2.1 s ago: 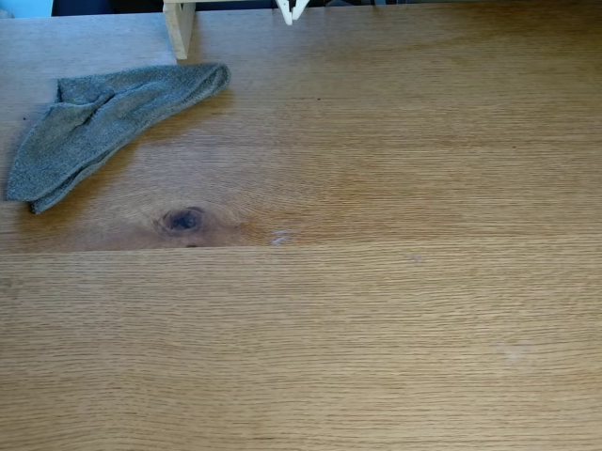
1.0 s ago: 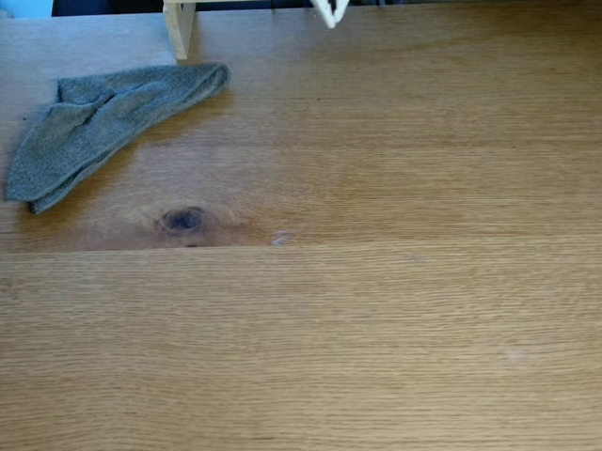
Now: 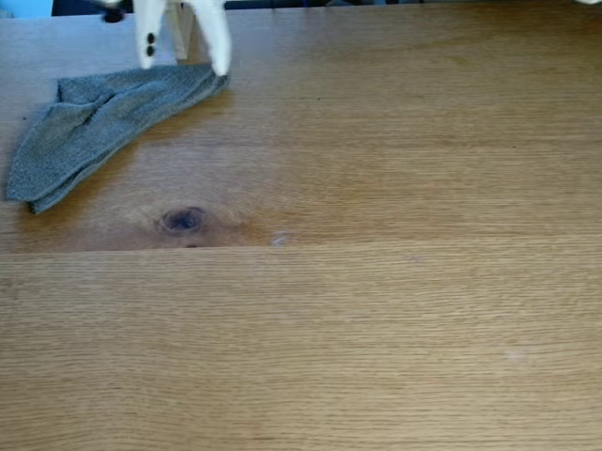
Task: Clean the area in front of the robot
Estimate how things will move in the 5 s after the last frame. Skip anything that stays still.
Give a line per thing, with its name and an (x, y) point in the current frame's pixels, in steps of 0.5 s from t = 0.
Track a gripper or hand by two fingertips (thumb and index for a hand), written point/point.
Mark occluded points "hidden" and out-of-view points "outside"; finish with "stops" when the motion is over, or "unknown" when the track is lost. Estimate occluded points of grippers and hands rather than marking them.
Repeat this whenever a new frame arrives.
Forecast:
grey cloth: (102, 125) (102, 125) (102, 124) (174, 114) (294, 97) (414, 80) (449, 174) (450, 227) (427, 250) (404, 274) (485, 263)
white robot gripper: (146, 68)/(221, 75) (85, 78)/(132, 107) (102, 94)/(132, 113) (167, 86)/(186, 93) (268, 65)/(290, 62) (369, 45)/(395, 32) (407, 144)/(431, 129) (411, 196)/(434, 181) (392, 217)/(415, 204) (373, 237)/(397, 226) (456, 242)/(476, 223)
human hand: outside (483, 3)/(445, 14) (486, 26)/(467, 44) outside outside outside outside outside outside outside outside

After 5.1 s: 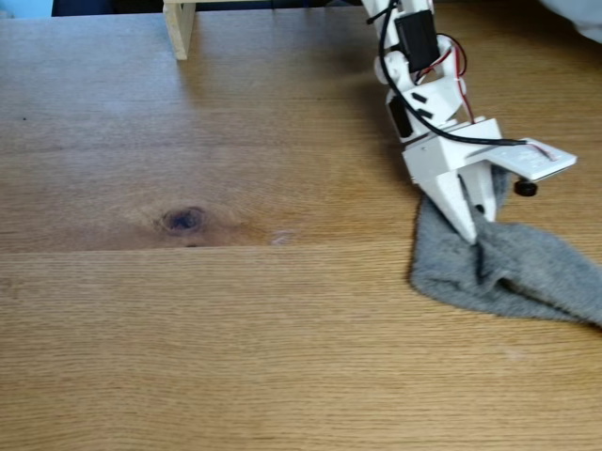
grey cloth: (501, 260) (351, 291) (489, 224) (229, 254) (198, 269) (224, 272) (328, 209) (216, 210) (217, 215) (317, 220) (396, 232)
white robot gripper: (473, 243)/(492, 223) (314, 250)/(335, 240) (457, 192)/(482, 173) (215, 190)/(239, 192) (189, 228)/(210, 232) (223, 226)/(244, 236) (314, 175)/(335, 175) (212, 169)/(234, 180) (216, 179)/(237, 189) (308, 180)/(333, 181) (364, 188)/(391, 182)

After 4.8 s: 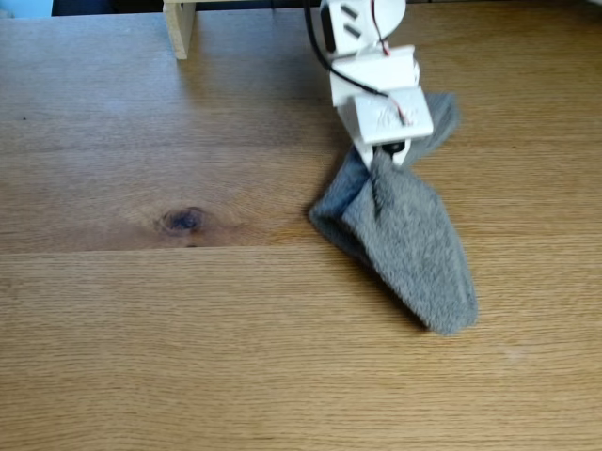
grey cloth: (400, 220) (390, 249) (285, 245) (376, 239) (289, 241) (141, 140) (110, 119) (114, 123) stops
white robot gripper: (371, 170)/(398, 165) (355, 215)/(380, 206) (265, 207)/(288, 207) (351, 197)/(375, 193) (267, 200)/(291, 201) (135, 85)/(160, 96) (107, 80)/(129, 91) (113, 87)/(155, 101) (201, 76)/(224, 78) (292, 42)/(299, 36) (291, 21)/(298, 13)

